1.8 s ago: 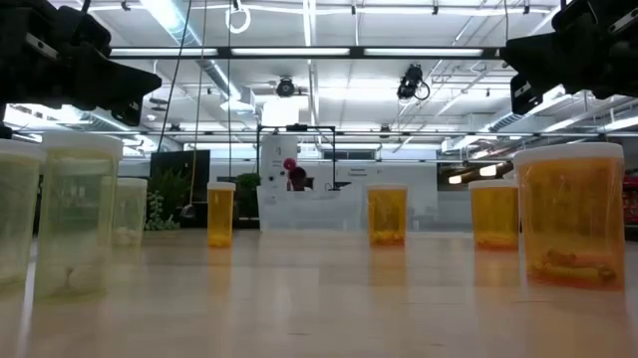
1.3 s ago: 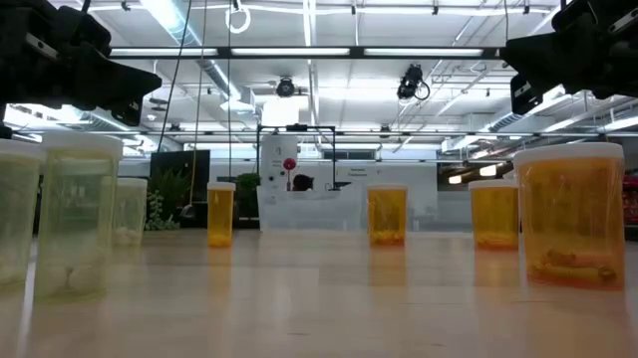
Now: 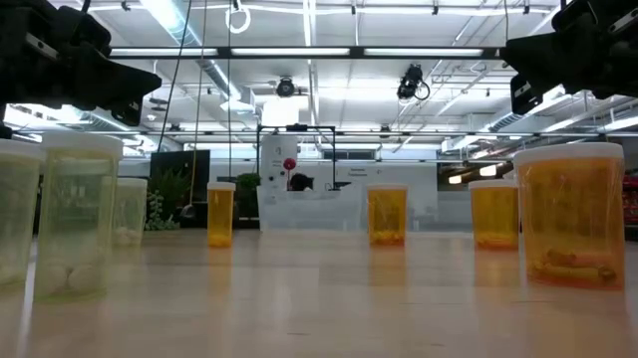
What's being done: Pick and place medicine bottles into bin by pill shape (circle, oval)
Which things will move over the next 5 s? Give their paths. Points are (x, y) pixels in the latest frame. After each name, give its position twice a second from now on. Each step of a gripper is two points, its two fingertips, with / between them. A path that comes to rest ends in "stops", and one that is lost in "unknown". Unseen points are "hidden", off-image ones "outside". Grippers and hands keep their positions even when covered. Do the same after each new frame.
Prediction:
robot's left gripper: (158, 84)/(156, 83) (155, 80)/(154, 79) (141, 74)/(141, 73) (151, 119)/(150, 116) (158, 125)/(157, 121) (157, 141)/(156, 137) (145, 148)/(143, 141) (145, 145)/(140, 136) (136, 143)/(123, 128) (127, 141)/(111, 124) (128, 119)/(113, 101)

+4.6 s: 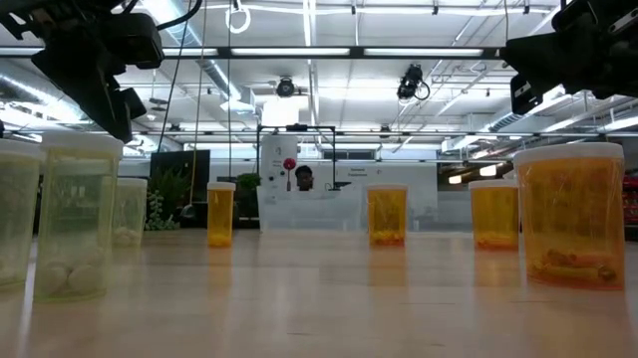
robot's left gripper: (127, 141)/(111, 124) (130, 115)/(115, 97) (133, 107)/(116, 90) (162, 110)/(147, 97) (200, 144)/(186, 138) (217, 179)/(200, 180) (225, 184)/(207, 184) (237, 192)/(214, 195) (238, 194)/(219, 197) (234, 209)/(218, 214) (235, 209)/(224, 213)

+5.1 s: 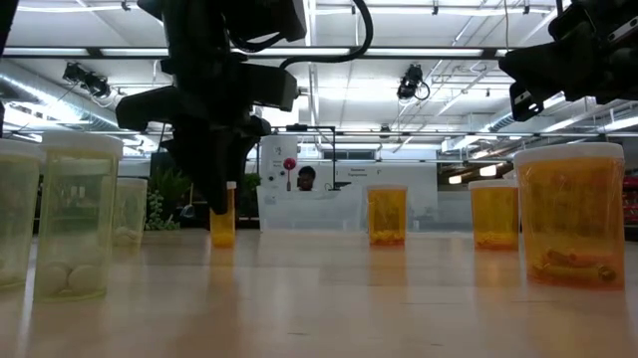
slim amber pill bottle: (222, 214) (234, 199) (264, 176) (306, 148) (312, 152) (307, 177) (298, 199) (293, 208) (293, 210) stops
robot's left gripper: (234, 209)/(224, 213) (242, 198)/(233, 200) (276, 174)/(272, 174) (310, 143)/(311, 143) (314, 148)/(316, 149) (309, 174)/(311, 175) (296, 201)/(299, 201) (294, 205)/(297, 205) (292, 205)/(297, 205) (293, 205)/(298, 205) (302, 177)/(308, 175)

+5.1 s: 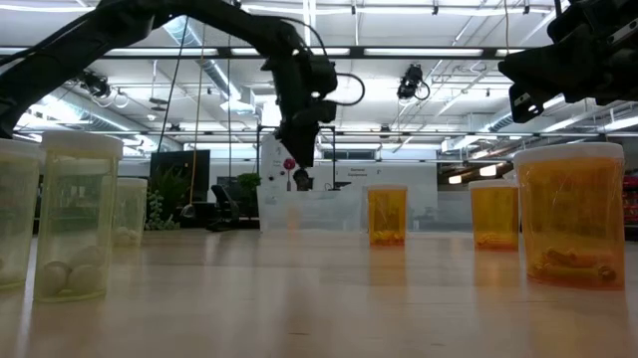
robot's left gripper: (304, 168)/(310, 166) (315, 136)/(319, 133) (299, 94)/(303, 88) (269, 74)/(268, 64) (226, 88)/(220, 76) (177, 132)/(155, 124) (164, 138)/(136, 135) (127, 163)/(96, 164) (127, 169)/(95, 167) (114, 199)/(77, 199) (141, 199)/(109, 198)

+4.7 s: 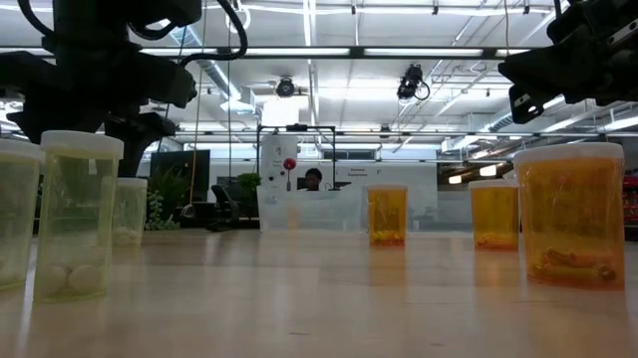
pale translucent pill bottle: (128, 213) (128, 213) (128, 213) (136, 208) (158, 196) (208, 174) (261, 145) (297, 127) (313, 132) (326, 154) (330, 177)
robot's left gripper: (121, 202)/(86, 203) (146, 201)/(118, 202) (139, 211)/(120, 213) (139, 211)/(122, 213) (168, 195)/(155, 195) (216, 173)/(208, 173) (276, 138)/(273, 137) (297, 121)/(297, 121) (318, 131)/(319, 132) (329, 151)/(331, 152) (331, 180)/(333, 182)

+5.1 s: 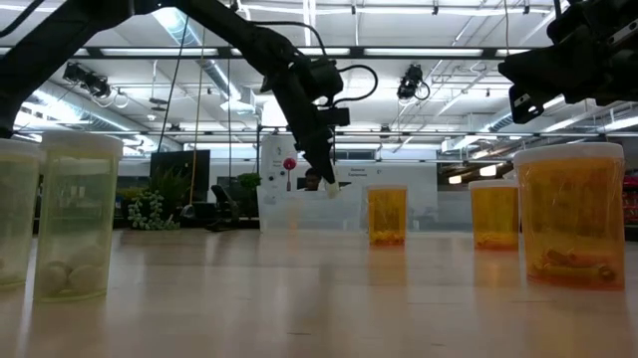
pale translucent pill bottle: (330, 182) (337, 170) (323, 195) (317, 207) (317, 211) stops
robot's left gripper: (331, 181)/(333, 182) (338, 164)/(340, 164) (323, 198)/(326, 198) (322, 208)/(324, 208) (317, 211)/(320, 212) (315, 193)/(318, 194) (320, 164)/(324, 164) (321, 149)/(322, 146) (294, 143)/(291, 140) (250, 125)/(240, 117) (174, 113)/(148, 94)

